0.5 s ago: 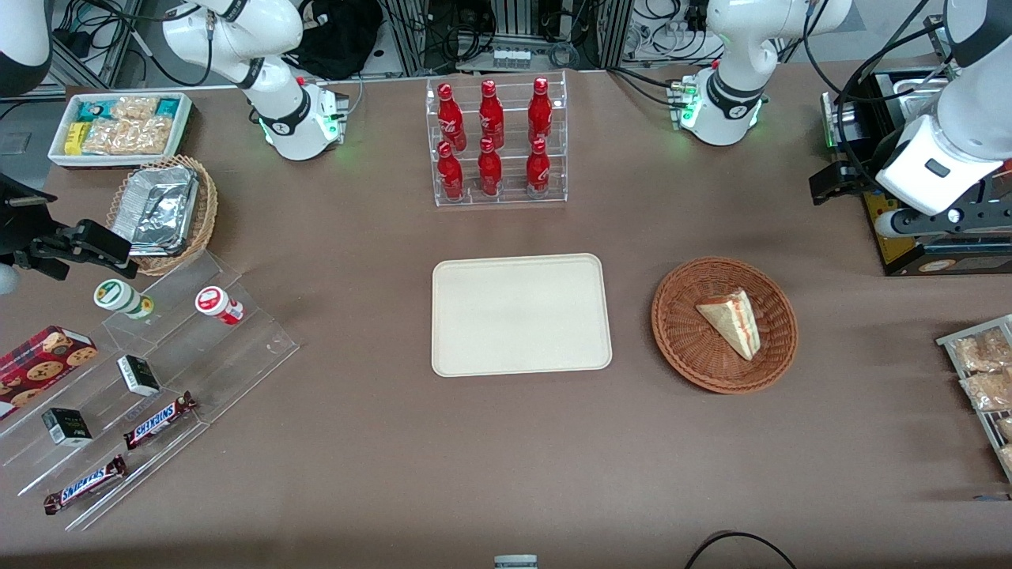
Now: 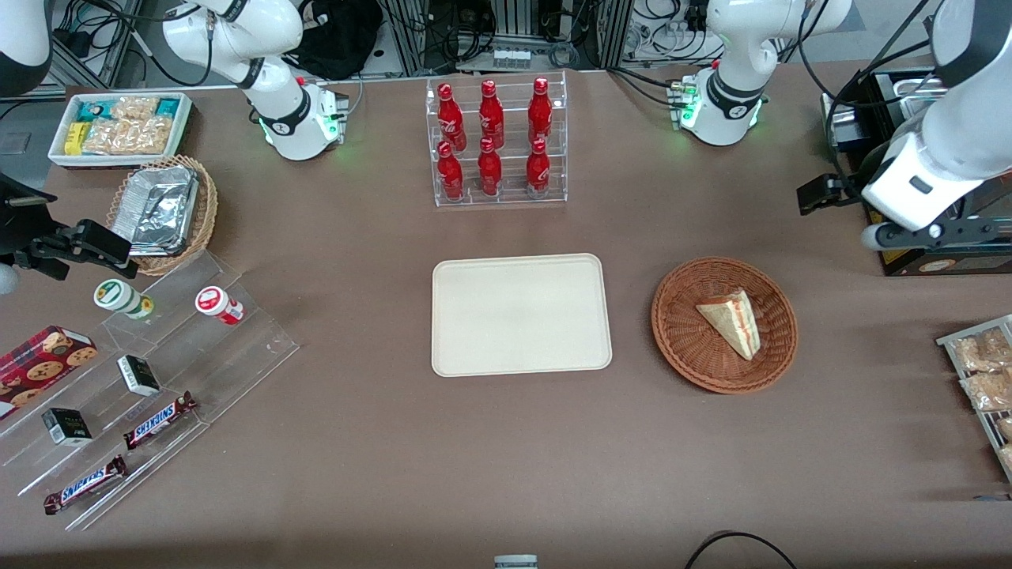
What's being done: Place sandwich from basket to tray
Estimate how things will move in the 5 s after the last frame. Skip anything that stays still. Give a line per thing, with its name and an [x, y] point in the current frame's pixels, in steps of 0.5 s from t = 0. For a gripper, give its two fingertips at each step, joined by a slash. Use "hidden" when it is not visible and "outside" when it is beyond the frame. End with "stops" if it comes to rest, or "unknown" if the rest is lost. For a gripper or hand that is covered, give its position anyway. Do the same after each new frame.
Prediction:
triangular sandwich: [731, 322] [731, 322] [731, 322] [731, 322] [731, 322] [732, 319] [735, 314] [736, 309] [711, 300] [628, 305] [565, 309]
gripper: [803, 210]/[865, 205] [769, 249]/[823, 245] [743, 280]/[790, 275] [734, 300]/[774, 282] [728, 309]/[757, 281] [723, 322]/[745, 290] [724, 319]/[736, 298] [734, 297]/[739, 291] [710, 286]/[715, 281] [624, 282]/[631, 279] [557, 291]/[563, 289]

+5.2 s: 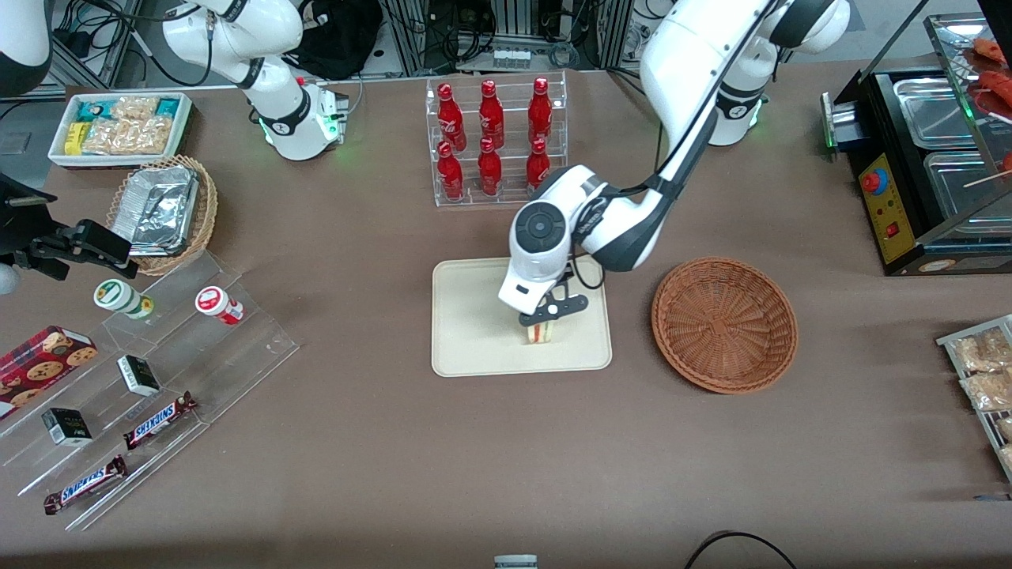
triangular sandwich: [538, 311] [529, 322] [520, 321] stops
gripper: [536, 292]/[542, 290] [522, 305]/[528, 303] [517, 303]/[523, 301] [504, 304]/[527, 296] [505, 302]/[546, 285] [546, 318]/[590, 296] [596, 323]/[641, 302] [653, 312]/[701, 296] [714, 276]/[767, 264] [762, 240]/[820, 236] [808, 207]/[870, 207]

